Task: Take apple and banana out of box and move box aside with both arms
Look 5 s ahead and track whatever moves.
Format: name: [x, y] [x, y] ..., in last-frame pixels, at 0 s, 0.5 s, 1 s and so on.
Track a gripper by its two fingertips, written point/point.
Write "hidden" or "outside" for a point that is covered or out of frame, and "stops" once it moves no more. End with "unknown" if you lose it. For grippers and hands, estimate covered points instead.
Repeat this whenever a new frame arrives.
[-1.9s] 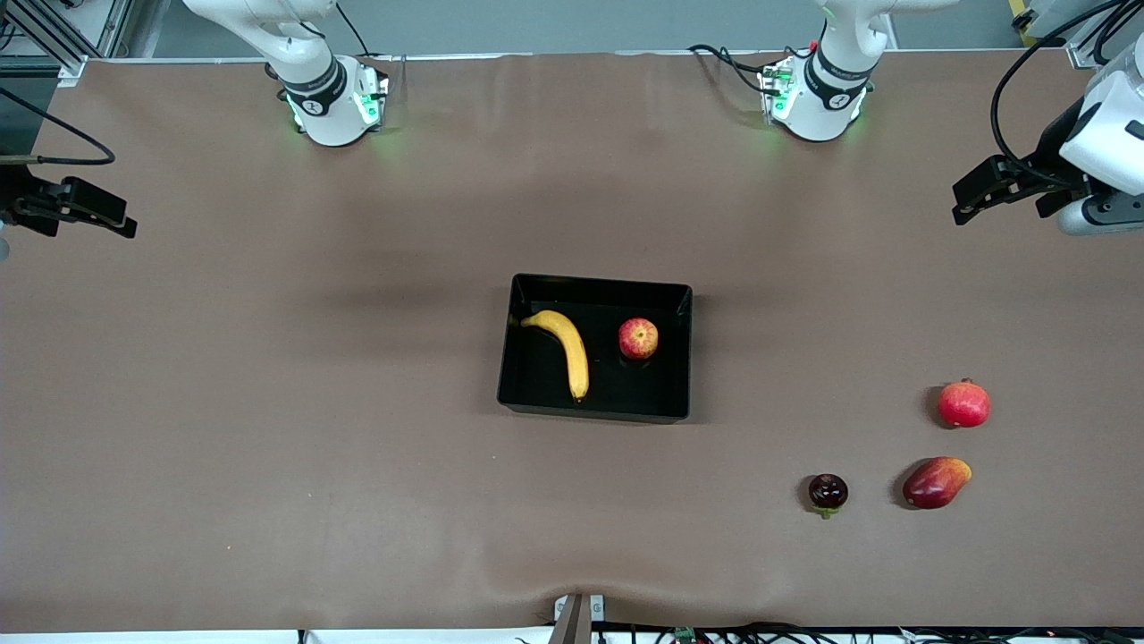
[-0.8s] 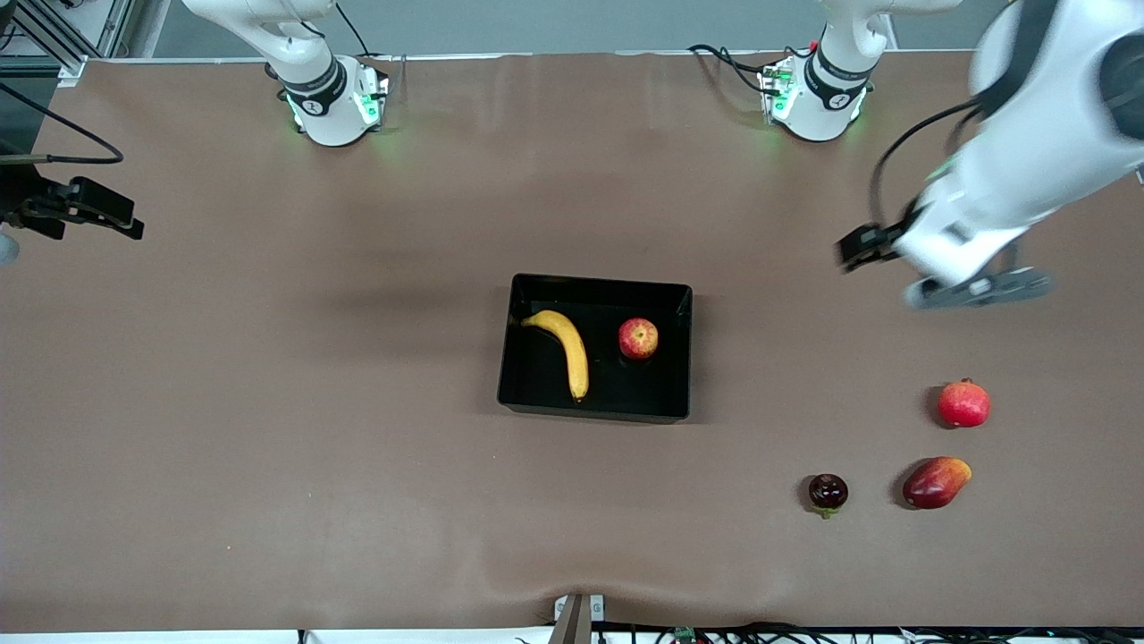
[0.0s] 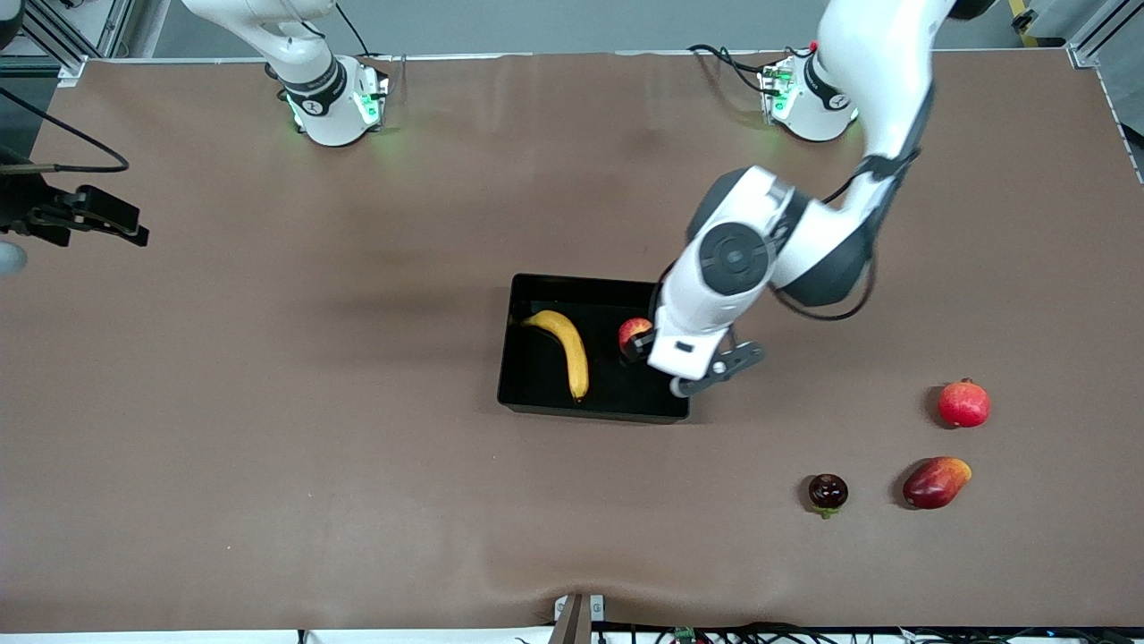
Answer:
red-yellow apple: [638, 338] hidden hidden hidden hidden [720, 360] [834, 370] [889, 384] [902, 403] [902, 416] [899, 426]
robot's left gripper: [640, 352]/[689, 328] [607, 356]/[652, 334] [615, 353]/[658, 332] [616, 347]/[657, 326] [615, 350]/[650, 332] [670, 360]/[711, 338] [815, 377]/[859, 357] [870, 390]/[909, 373] [878, 402]/[917, 389] [882, 420]/[920, 409] [872, 426]/[918, 413]
robot's right gripper: [73, 240]/[145, 239] [153, 279]/[222, 271] [256, 323]/[320, 309] [343, 341]/[399, 329] [404, 349]/[458, 342] [443, 351]/[494, 346] [453, 349]/[503, 344] [449, 349]/[499, 346] [412, 365]/[461, 366] stops

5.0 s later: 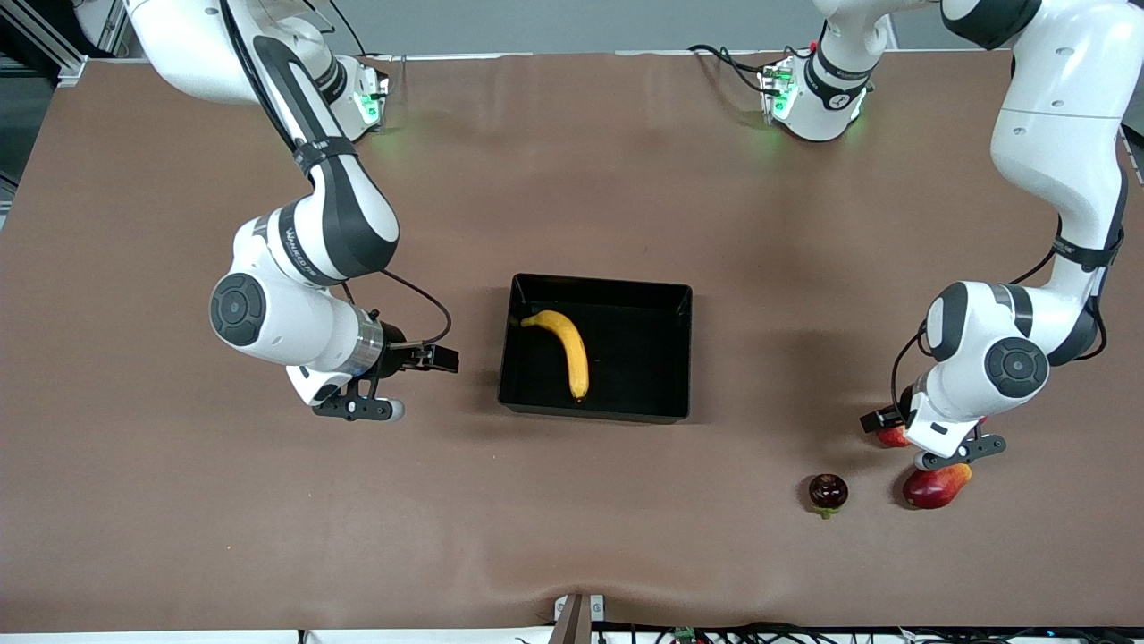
yellow banana: [565, 349] [565, 349] [565, 349] [565, 349] [565, 349] [565, 349] [558, 352] [555, 356] [612, 371] [760, 374] [834, 368]
robot's left gripper: [871, 426]/[918, 413] [846, 388]/[901, 379] [712, 341]/[769, 337] [583, 331]/[637, 333] [554, 347]/[602, 349] [537, 351]/[582, 351] [541, 353]/[564, 352] [550, 355]/[570, 353] [604, 373]/[627, 369] [758, 381]/[782, 380] [859, 370]/[882, 373]
robot's right gripper: [406, 364]/[454, 366] [406, 364]/[454, 366] [371, 374]/[418, 379] [357, 371]/[404, 377] [360, 370]/[407, 376] [362, 369]/[409, 375] [362, 369]/[409, 375] [362, 369]/[409, 374] [388, 359]/[436, 361] [452, 348]/[500, 345] [468, 348]/[514, 342]

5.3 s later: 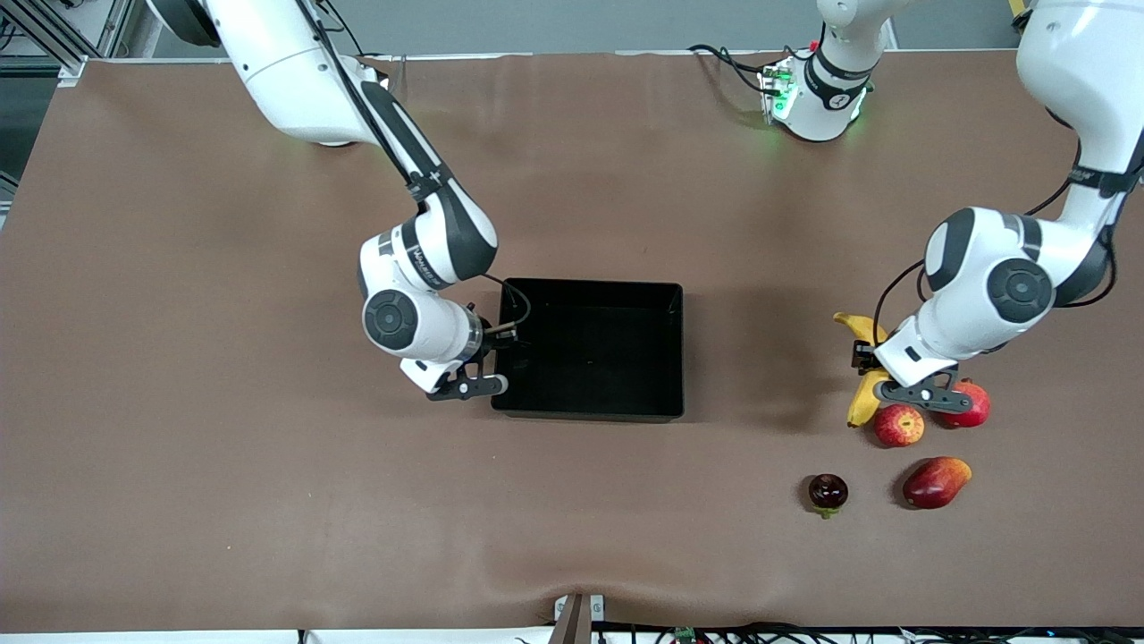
yellow banana: [869, 365] [853, 369] [828, 376] stops
black rectangular box: [588, 349] [588, 348] [588, 347] [518, 379] [421, 391] [347, 381] [292, 368] [270, 365] stops
robot's left gripper: [861, 371]/[883, 375] [847, 376]/[866, 380] [825, 381]/[845, 383] [834, 387]/[882, 390] [894, 365]/[959, 362] [949, 328]/[1023, 317] [972, 280]/[1048, 265] [1005, 242]/[1085, 231] [1003, 223]/[1083, 214] [1008, 211]/[1087, 199] [1016, 203]/[1094, 191]
robot's right gripper: [477, 347]/[521, 340] [498, 345]/[515, 342] [498, 351]/[501, 350] [424, 367]/[427, 367] [337, 379]/[340, 379] [245, 370]/[248, 370] [192, 359]/[194, 359] [188, 364]/[190, 363] [182, 367]/[185, 367] [166, 371]/[193, 369] [112, 394]/[162, 386]

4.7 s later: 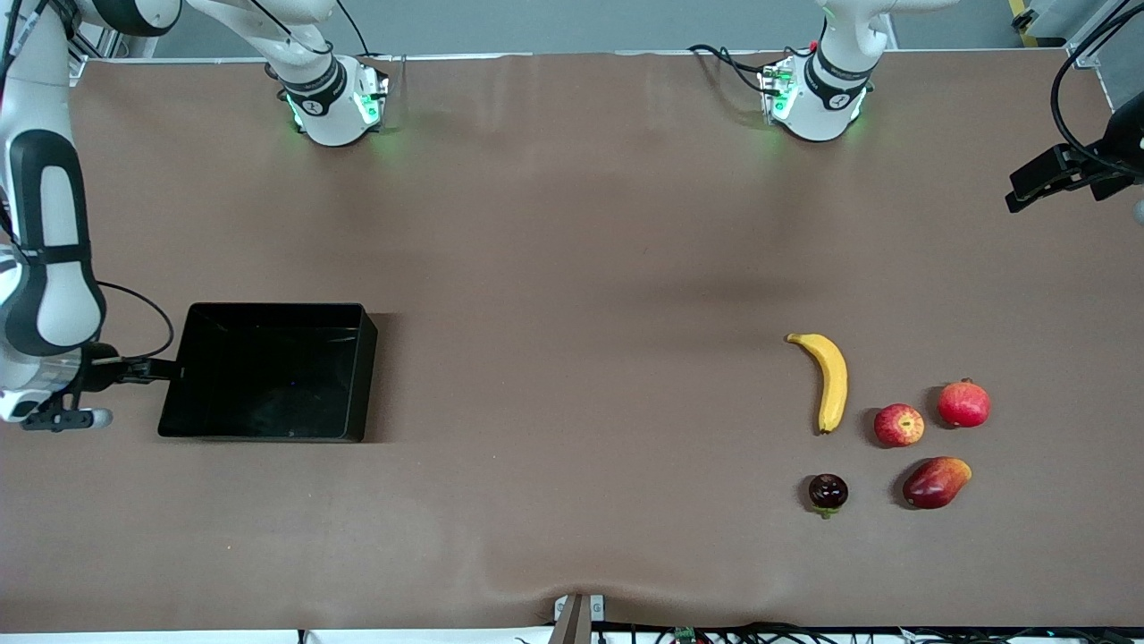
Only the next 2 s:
robot's right gripper: [148, 378]/[187, 375] [88, 388]/[145, 376] [72, 351]/[137, 343] [46, 278]/[121, 272] [78, 222]/[148, 220]

